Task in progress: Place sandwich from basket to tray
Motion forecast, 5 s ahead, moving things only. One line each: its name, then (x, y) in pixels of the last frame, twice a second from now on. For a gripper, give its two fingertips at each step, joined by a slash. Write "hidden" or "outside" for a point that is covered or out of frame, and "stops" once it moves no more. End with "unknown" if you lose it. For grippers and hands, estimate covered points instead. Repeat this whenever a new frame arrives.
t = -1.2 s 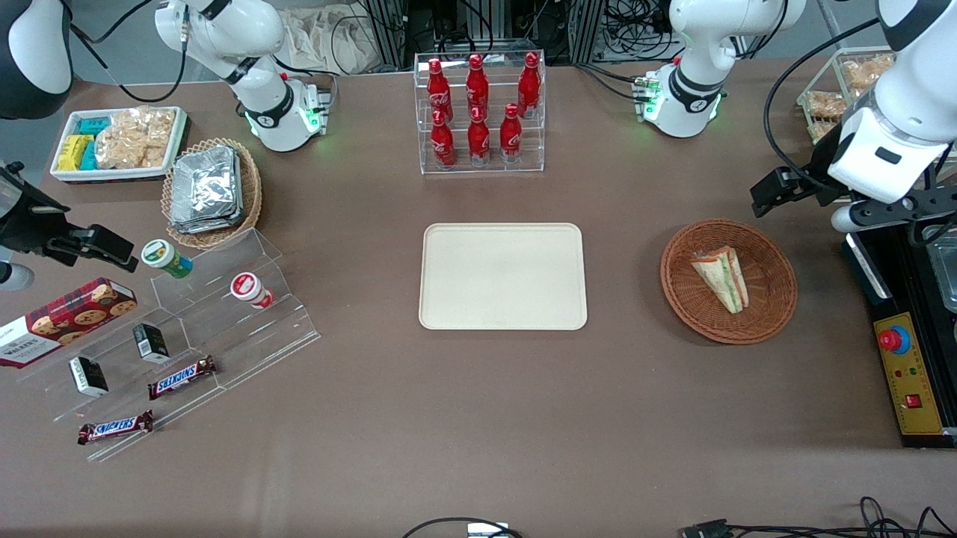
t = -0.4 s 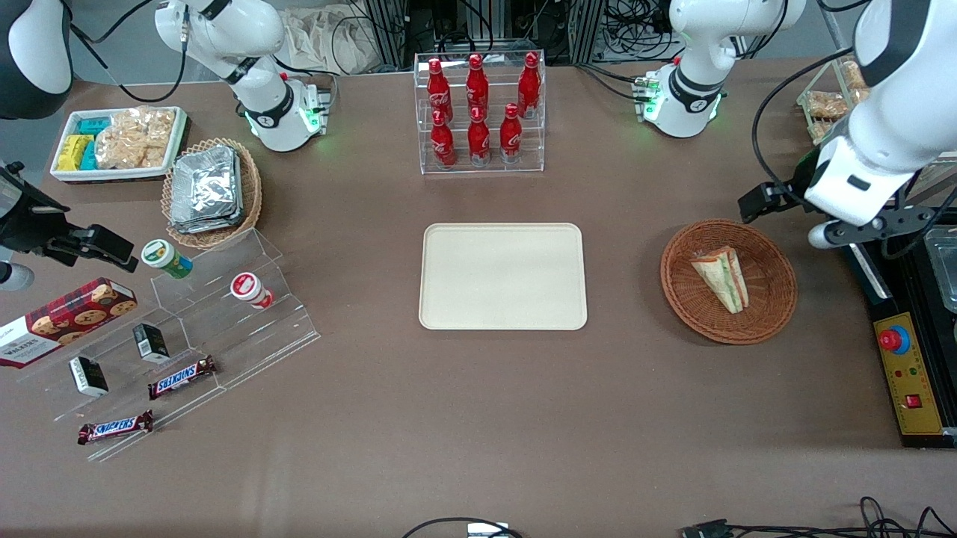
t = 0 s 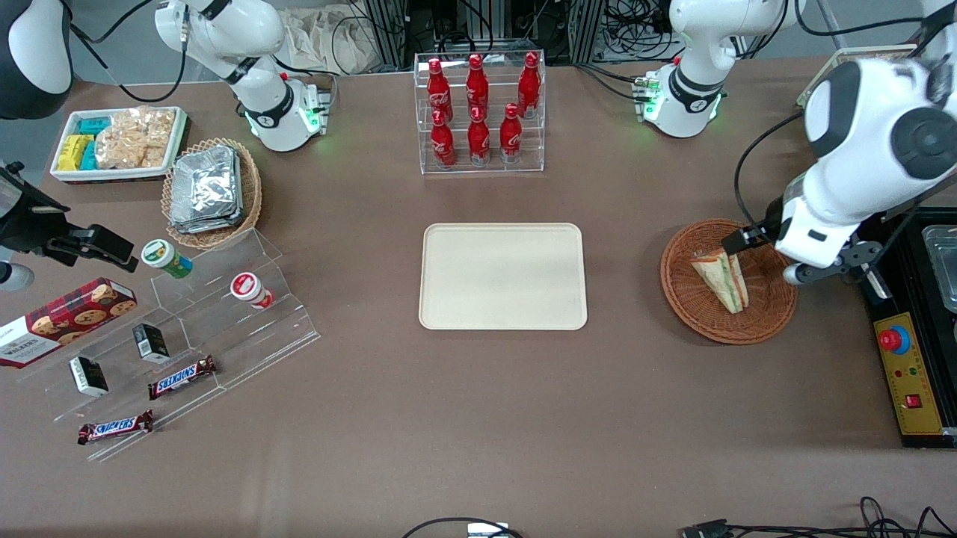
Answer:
wrapped triangular sandwich: (724, 278) (724, 278) (724, 278) (724, 278) (739, 266) (772, 237) (804, 208) (749, 218) (671, 239) (594, 260) (572, 276)
gripper: (730, 250)/(777, 233) (717, 263)/(754, 241) (713, 269)/(745, 247) (713, 271)/(744, 250) (719, 267)/(733, 258) (735, 255)/(744, 249) (800, 192)/(808, 187) (737, 176)/(746, 173) (624, 169)/(634, 168) (588, 231)/(596, 230) (566, 260)/(573, 259)

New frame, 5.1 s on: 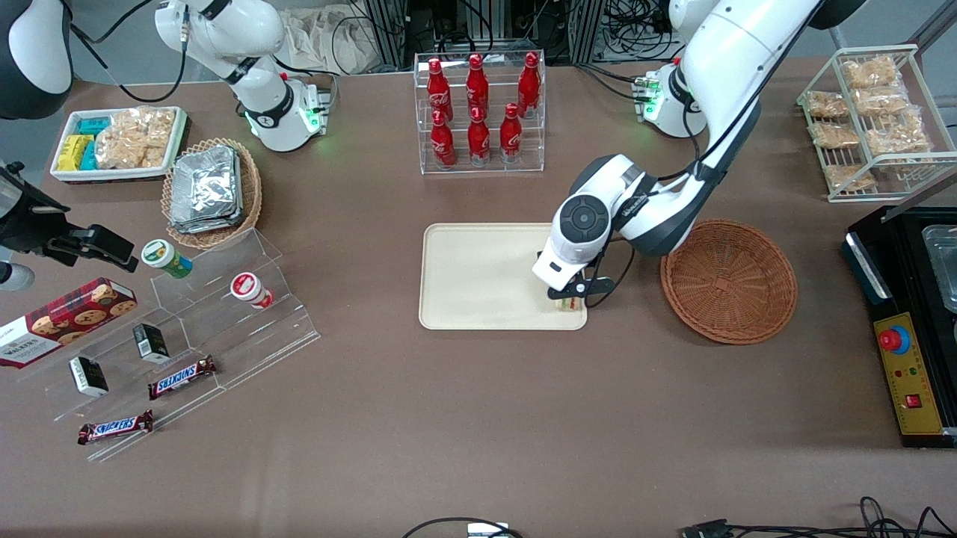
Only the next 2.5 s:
gripper: (565, 263)/(572, 262) (565, 266)/(572, 264) (553, 268)/(586, 262) (565, 257)/(610, 246) (655, 224)/(713, 213) (752, 218)/(811, 206)

